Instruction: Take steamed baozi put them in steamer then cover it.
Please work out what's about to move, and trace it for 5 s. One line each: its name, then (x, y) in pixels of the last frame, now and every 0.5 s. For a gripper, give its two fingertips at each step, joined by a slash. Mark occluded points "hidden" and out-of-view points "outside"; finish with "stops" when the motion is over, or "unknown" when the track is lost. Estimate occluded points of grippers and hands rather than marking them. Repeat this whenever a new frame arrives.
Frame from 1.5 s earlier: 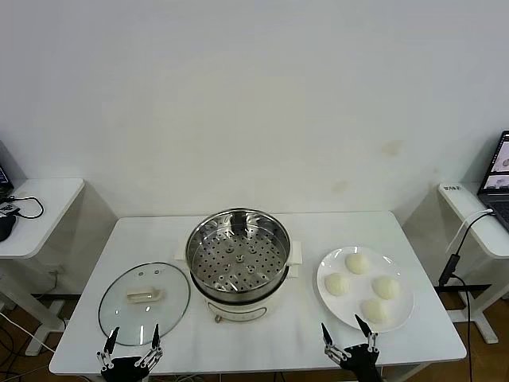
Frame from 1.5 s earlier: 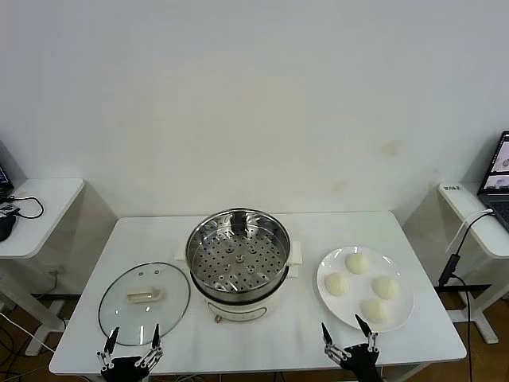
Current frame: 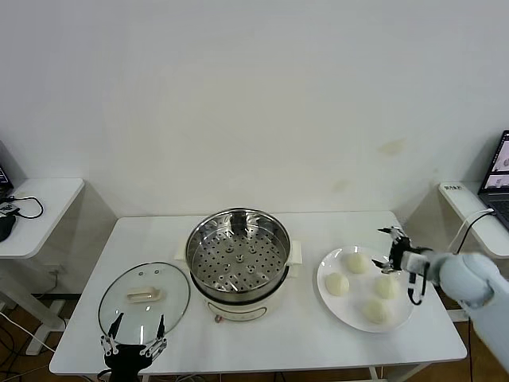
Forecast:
white baozi: (358, 263) (358, 263) (358, 263) (358, 262) (357, 262) (359, 250) (327, 208) (270, 207) (241, 222) (235, 229) (235, 232)
robot's left gripper: (121, 315)/(160, 316) (121, 310)/(160, 312) (115, 310)/(155, 312) (113, 308)/(153, 310) (112, 308)/(152, 309) (112, 306)/(153, 308) (111, 304)/(152, 306) (103, 300)/(144, 302) (99, 298)/(141, 298) stops
robot's right gripper: (379, 232)/(373, 260) (375, 241)/(378, 269) (363, 249)/(367, 275) (360, 252)/(364, 276) (359, 255)/(362, 274) (360, 239)/(363, 258) (325, 194)/(328, 215) (261, 196)/(270, 217) (234, 216)/(249, 231) (228, 223)/(247, 234) (227, 220)/(252, 232)

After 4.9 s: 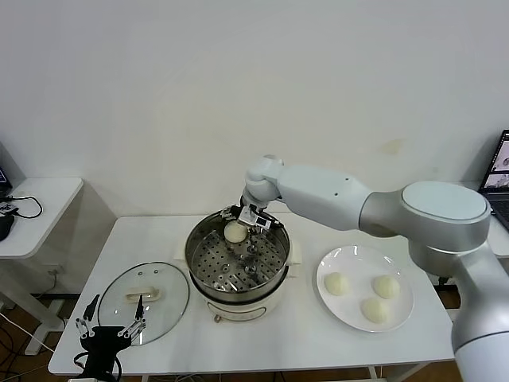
white baozi: (336, 284) (336, 284) (336, 284) (336, 284) (336, 284) (336, 284) (339, 269) (342, 254) (320, 224) (268, 222) (231, 238)
robot's left gripper: (97, 297)/(139, 297) (97, 293)/(139, 294) (100, 290)/(142, 293) (99, 292)/(141, 295) (96, 294)/(139, 296) (94, 294)/(136, 295) (93, 293)/(136, 294) (95, 289)/(138, 291) (97, 286)/(139, 289) (87, 283)/(131, 285) (84, 282)/(129, 282)
robot's right gripper: (226, 223)/(251, 235) (243, 201)/(265, 222) (312, 207)/(326, 236) (347, 247)/(358, 277) (347, 267)/(356, 295) (335, 270)/(343, 296) (336, 273)/(341, 292) (344, 255)/(350, 274) (322, 206)/(327, 227) (262, 209)/(267, 231) (231, 233)/(232, 254)

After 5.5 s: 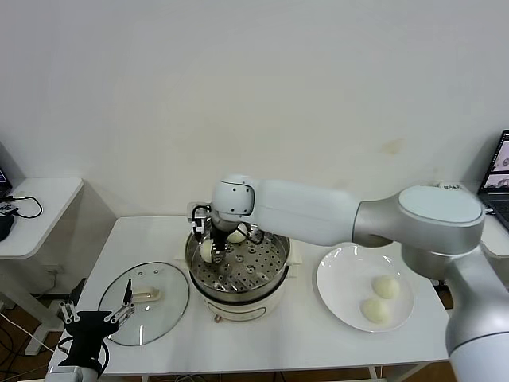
white baozi: (375, 310) (375, 310) (375, 310) (375, 310) (375, 310) (375, 310) (375, 310) (375, 309) (374, 293) (356, 248) (308, 213)
robot's left gripper: (83, 280)/(127, 281) (83, 279)/(127, 280) (90, 275)/(134, 278) (98, 277)/(141, 280) (98, 284)/(140, 287) (96, 286)/(139, 288) (96, 285)/(138, 287) (95, 286)/(138, 288) (97, 283)/(140, 286) (97, 281)/(139, 284) (89, 283)/(132, 285)
robot's right gripper: (214, 240)/(214, 261) (220, 231)/(221, 259) (268, 211)/(276, 240) (344, 238)/(357, 269) (377, 279)/(390, 311) (381, 294)/(393, 325) (378, 295)/(388, 324) (377, 301)/(383, 323) (379, 292)/(385, 312) (364, 237)/(368, 257) (308, 198)/(313, 219)

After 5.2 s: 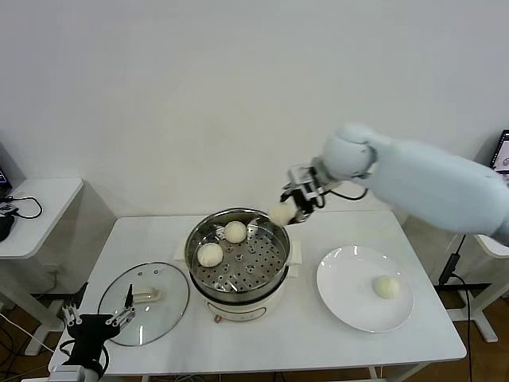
white baozi: (282, 213) (245, 250) (236, 271) (237, 275) (239, 279) stops
robot's left gripper: (85, 284)/(129, 286) (78, 286)/(122, 287) (75, 287)/(119, 287) (74, 287)/(119, 287) (72, 283)/(117, 283) (79, 277)/(123, 279) (84, 276)/(128, 279) (83, 281)/(127, 283) stops
robot's right gripper: (281, 205)/(289, 225) (242, 241)/(256, 258) (231, 262)/(250, 275) (229, 269)/(253, 281) (232, 243)/(259, 262) (292, 221)/(309, 249) (370, 247)/(382, 277) (398, 269)/(407, 298) (394, 273)/(402, 301) (386, 277)/(392, 300) (388, 273)/(392, 292)

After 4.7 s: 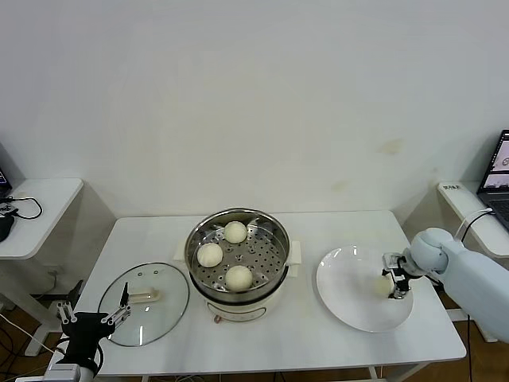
white baozi: (386, 286) (389, 271) (358, 231) (312, 235) (266, 240) (256, 247) stops
robot's left gripper: (80, 282)/(124, 284) (82, 279)/(126, 282) (85, 276)/(129, 280) (81, 278)/(125, 280) (79, 278)/(123, 279) (80, 277)/(123, 278) (78, 276)/(122, 278) (80, 274)/(124, 276) (86, 276)/(130, 278) (90, 274)/(130, 283) (109, 285)/(126, 305)
robot's right gripper: (385, 277)/(390, 299) (390, 263)/(394, 283) (358, 221)/(362, 242) (295, 210)/(298, 232) (262, 228)/(263, 249) (260, 237)/(261, 258) (262, 225)/(264, 254) (272, 208)/(268, 238) (294, 183)/(273, 209) (365, 214)/(334, 225) (422, 261)/(387, 262)

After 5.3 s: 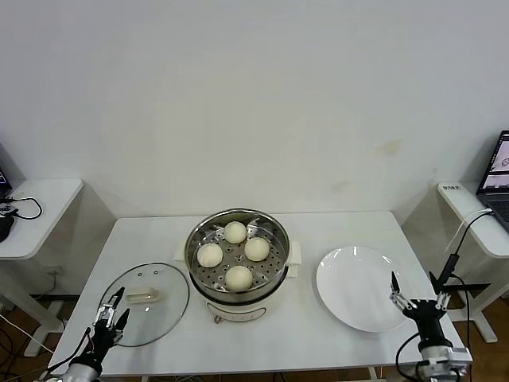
glass lid with cream handle: (144, 304) (144, 304) (144, 304) (143, 304) (141, 302) (134, 300) (113, 289) (93, 267) (141, 251) (189, 245) (231, 251)
robot's left gripper: (122, 289)/(128, 310) (135, 284)/(137, 305) (137, 272)/(139, 292) (138, 265)/(140, 285) (139, 270)/(141, 284) (137, 274)/(137, 276) (112, 264)/(113, 265) (78, 236)/(80, 238) (135, 219)/(136, 222) (185, 212)/(186, 214) (226, 215)/(227, 217)
robot's right gripper: (433, 275)/(397, 273) (441, 291)/(404, 288) (445, 300)/(408, 296) (442, 302)/(406, 298) (441, 302)/(405, 298) (440, 300)/(403, 297) (435, 298)/(398, 296) (426, 296)/(390, 296) (419, 301)/(384, 302) (405, 302)/(371, 304) (399, 304)/(365, 307)

